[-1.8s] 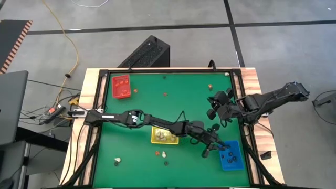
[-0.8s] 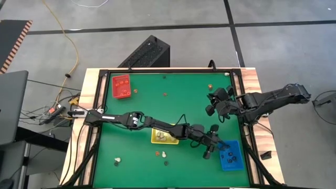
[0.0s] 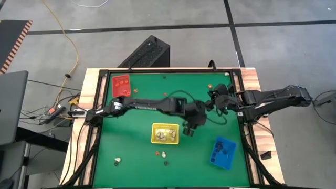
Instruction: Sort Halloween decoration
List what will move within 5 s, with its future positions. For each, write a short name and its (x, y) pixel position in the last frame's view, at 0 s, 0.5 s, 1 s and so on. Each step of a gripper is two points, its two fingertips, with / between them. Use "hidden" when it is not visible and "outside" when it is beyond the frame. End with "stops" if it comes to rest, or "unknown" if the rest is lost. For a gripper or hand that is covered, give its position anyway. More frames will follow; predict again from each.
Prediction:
robot's left gripper: (202, 119)/(201, 124) (167, 96)/(166, 98) (148, 96)/(148, 96) (137, 95)/(137, 95) (137, 102)/(137, 102) (137, 102)/(137, 102) (137, 100)/(137, 100) stops
robot's right gripper: (208, 92)/(209, 91) (203, 117)/(204, 116) (208, 142)/(208, 142) (209, 160)/(209, 160) (209, 157)/(209, 156) (203, 102)/(203, 102) (208, 86)/(213, 84) (207, 87)/(213, 85) (207, 88)/(211, 86) (201, 91)/(203, 89) (192, 97)/(195, 95)

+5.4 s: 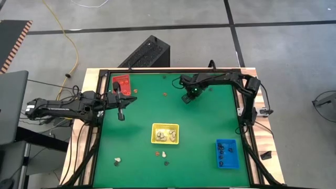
robot's left gripper: (137, 98)/(137, 98) (137, 98)/(137, 98) (136, 96)/(136, 96) (129, 93)/(129, 93) (124, 91)/(124, 91) stops
robot's right gripper: (190, 98)/(193, 96) (187, 96)/(189, 94) (150, 91)/(152, 90) (127, 90)/(128, 88) (126, 90)/(126, 88) (126, 91)/(127, 88) (125, 92)/(127, 87) (143, 95)/(144, 90) (179, 99)/(180, 93) (210, 79)/(216, 75) (217, 73)/(224, 72)

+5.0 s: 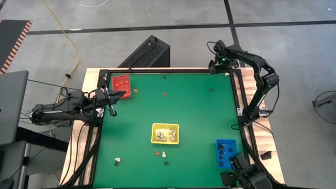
robot's right gripper: (217, 73)/(224, 72) (212, 76)/(217, 74) (208, 91)/(213, 89) (209, 91)/(214, 89) (206, 83)/(211, 81) (204, 82)/(210, 81) (204, 84)/(208, 83) (202, 84)/(204, 83) (195, 110)/(198, 109) (184, 112)/(188, 109) (183, 113)/(189, 108)

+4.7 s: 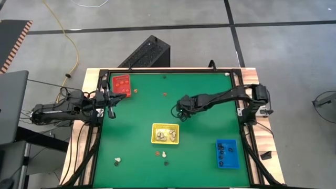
robot's left gripper: (127, 95)/(127, 95) (127, 95)/(127, 95) (127, 95)/(127, 95) (126, 95)/(126, 95) (127, 95)/(127, 95) (127, 96)/(127, 96) (127, 96)/(127, 96) (127, 99)/(127, 99) (139, 141)/(139, 141) (120, 156)/(120, 156) (134, 164)/(132, 167)
robot's right gripper: (185, 112)/(190, 108) (183, 113)/(189, 108) (185, 113)/(192, 110) (185, 115)/(189, 112) (187, 124)/(190, 122) (212, 154)/(214, 152) (227, 152)/(231, 150) (222, 153)/(228, 151) (197, 147)/(198, 140) (186, 136)/(187, 129) (184, 133)/(186, 126)

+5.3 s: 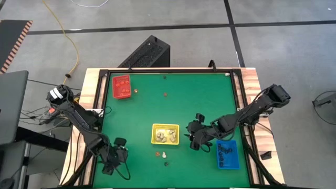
small white ghost decoration: hidden hidden (122, 159) (123, 163) hidden hidden hidden (123, 165) (137, 154) (158, 136) (164, 132)
robot's left gripper: (123, 158)/(121, 164) (118, 155)/(116, 161) (120, 155)/(117, 161) (125, 156)/(122, 162) (128, 162)/(125, 168) (122, 164)/(119, 171) (123, 163)/(120, 169) (122, 165)/(121, 167) (141, 152)/(140, 155) (162, 133)/(161, 137) (168, 129)/(167, 133)

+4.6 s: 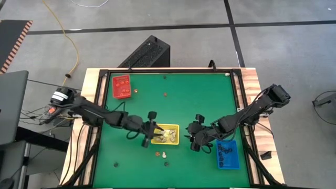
small black decoration: (116, 164) (116, 164) (116, 164) hidden hidden (116, 164) (116, 164) (118, 164) (124, 160) (143, 156) (178, 159)
robot's left gripper: (164, 132)/(163, 135) (168, 128)/(167, 133) (149, 135)/(146, 142) (132, 158)/(129, 164) (123, 162)/(120, 169) (120, 161)/(118, 169) (119, 161)/(117, 166) (119, 160)/(118, 164) (122, 158)/(121, 160) (144, 155)/(143, 158) (181, 162)/(179, 164)
robot's right gripper: (184, 136)/(186, 130) (184, 137)/(186, 130) (184, 138)/(186, 131) (183, 137)/(184, 130) (183, 136)/(184, 129) (182, 134)/(184, 127) (182, 133)/(183, 126) (182, 133)/(183, 126) (182, 133)/(183, 126) (182, 133)/(183, 126) (192, 138)/(192, 130)

